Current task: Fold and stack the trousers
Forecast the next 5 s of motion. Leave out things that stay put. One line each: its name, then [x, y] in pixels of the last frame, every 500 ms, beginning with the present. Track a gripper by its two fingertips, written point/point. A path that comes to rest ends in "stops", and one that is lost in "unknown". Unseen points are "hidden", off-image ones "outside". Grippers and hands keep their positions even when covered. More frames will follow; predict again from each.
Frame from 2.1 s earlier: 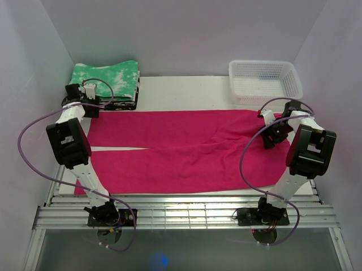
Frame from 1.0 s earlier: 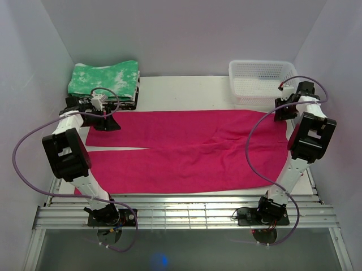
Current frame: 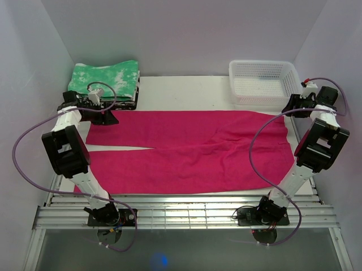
pink trousers: [187, 152] [187, 152] [187, 152] [187, 152] [187, 152] [187, 152] [187, 152] [186, 149] [187, 146] [188, 153] [189, 162]
robot's left gripper: [110, 121]/[118, 122] [94, 112]/[103, 111] [87, 117]/[97, 114] [84, 116]/[94, 112] [89, 109]/[97, 107] [94, 111]/[100, 109] [101, 112]/[101, 112] [88, 104]/[88, 104] [75, 108]/[75, 108] [69, 136]/[69, 136] [84, 173]/[86, 174]
robot's right gripper: [282, 112]/[291, 112] [276, 116]/[285, 118] [277, 117]/[285, 118] [277, 116]/[278, 116] [277, 114]/[277, 114] [276, 113]/[277, 113] [276, 111]/[276, 111] [279, 103]/[279, 103] [287, 101]/[287, 101] [297, 119]/[297, 119] [287, 164]/[294, 154]

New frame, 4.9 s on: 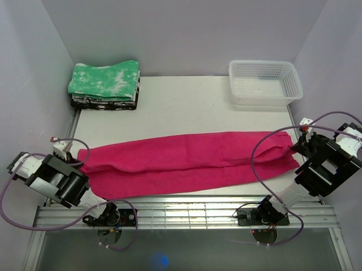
pink trousers: [189, 162] [189, 162] [187, 161] [182, 149] [179, 140] [179, 140] [179, 140] [179, 140] [179, 140] [178, 140] [179, 133]
robot's left gripper: [83, 162]/[83, 162] [69, 159]/[79, 166] [100, 168]/[104, 170] [101, 144]/[103, 144] [88, 129]/[94, 134] [87, 126]/[92, 135] [89, 131]/[93, 142] [89, 137]/[92, 148] [90, 143]/[91, 148] [84, 128]/[84, 128] [77, 108]/[77, 108]
robot's right gripper: [291, 148]/[291, 148] [288, 152]/[296, 139] [263, 160]/[266, 155] [257, 147]/[261, 144] [265, 136]/[270, 127] [271, 144]/[272, 131] [269, 141]/[268, 139] [270, 135]/[270, 134] [270, 134]/[270, 133] [273, 119]/[273, 118] [274, 104]/[274, 104]

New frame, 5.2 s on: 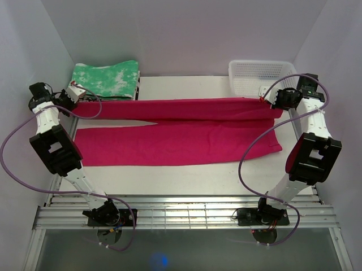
pink trousers: [179, 131] [177, 125] [175, 124] [170, 122] [167, 120] [168, 125] [167, 134] [164, 140] [166, 143] [171, 146] [185, 147]
robot's left gripper: [76, 106]/[76, 106] [70, 88]/[70, 88] [68, 86]/[68, 86] [58, 83]/[58, 83] [59, 60]/[59, 60] [64, 80]/[64, 80] [58, 114]/[58, 114] [62, 140]/[62, 140] [64, 159]/[64, 159] [63, 172]/[67, 175] [66, 167]/[72, 172]
robot's right gripper: [274, 101]/[274, 101] [271, 93]/[271, 93] [269, 93]/[269, 93] [267, 90]/[267, 90] [269, 86]/[269, 86] [270, 98]/[270, 98] [264, 109]/[264, 109] [262, 123]/[262, 123] [264, 130]/[264, 130] [272, 140]/[272, 140] [285, 154]/[288, 141]

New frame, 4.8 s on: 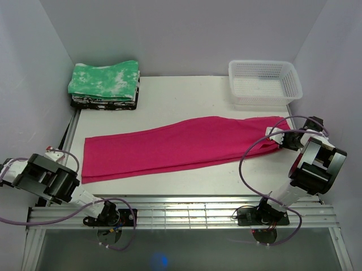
pink trousers: [184, 147] [187, 146] [187, 146] [183, 144] [180, 142] [181, 142] [181, 142] [178, 141] [174, 139] [185, 140] [188, 141]
robot's left gripper: [56, 170]/[62, 175] [83, 162]/[88, 168] [106, 157]/[110, 161] [101, 148]/[104, 149] [80, 138]/[89, 136] [75, 142]/[84, 140] [84, 145]/[88, 143] [82, 135]/[82, 135] [81, 118]/[81, 118] [148, 118]/[148, 118] [169, 138]/[169, 138]
robot's right gripper: [285, 143]/[285, 143] [288, 143]/[292, 126] [255, 146]/[258, 137] [247, 158]/[250, 151] [240, 164]/[244, 156] [246, 161]/[252, 155] [247, 161]/[253, 155] [247, 161]/[252, 156] [242, 146]/[247, 141] [249, 148]/[256, 145] [249, 149]/[255, 146]

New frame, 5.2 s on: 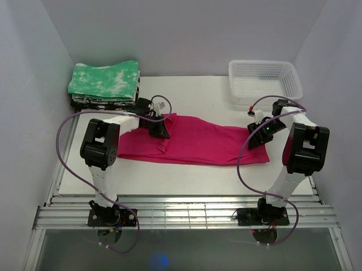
robot's left gripper: [169, 138]/[169, 138] [151, 118]/[161, 119] [121, 134]/[130, 130] [108, 139]/[118, 133] [111, 142]/[120, 136] [112, 143]/[121, 136] [112, 144]/[121, 137] [114, 146]/[122, 139] [123, 147]/[127, 140] [126, 146]/[128, 141] [127, 144]/[127, 144]
robot's right gripper: [248, 149]/[255, 146] [248, 147]/[254, 144] [242, 142]/[247, 139] [186, 135]/[193, 134] [172, 140]/[180, 141] [170, 141]/[171, 141] [171, 148]/[171, 148] [174, 148]/[174, 148] [177, 145]/[177, 145] [182, 146]/[182, 146] [186, 140]/[194, 141]

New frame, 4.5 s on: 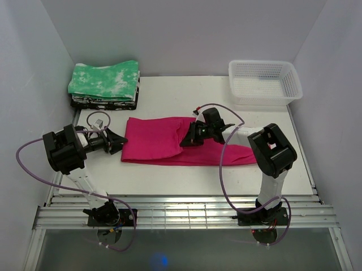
pink trousers: [191, 142] [190, 142] [183, 141] [179, 141] stops
robot's left gripper: [126, 146]/[128, 140] [128, 144]/[128, 144] [113, 137]/[113, 137] [113, 145]/[116, 141] [113, 145]/[117, 139] [114, 144]/[117, 139] [114, 144]/[117, 138] [114, 144]/[117, 137] [115, 145]/[117, 137] [119, 143]/[120, 141] [113, 137]/[113, 137]
robot's right gripper: [180, 145]/[180, 145] [184, 143]/[190, 144] [210, 125]/[217, 125] [179, 134]/[186, 135] [160, 140]/[168, 141] [161, 141]/[168, 141] [163, 142]/[163, 142] [160, 133]/[160, 133] [171, 135]/[172, 135] [172, 142]/[177, 142] [183, 136]/[192, 134]

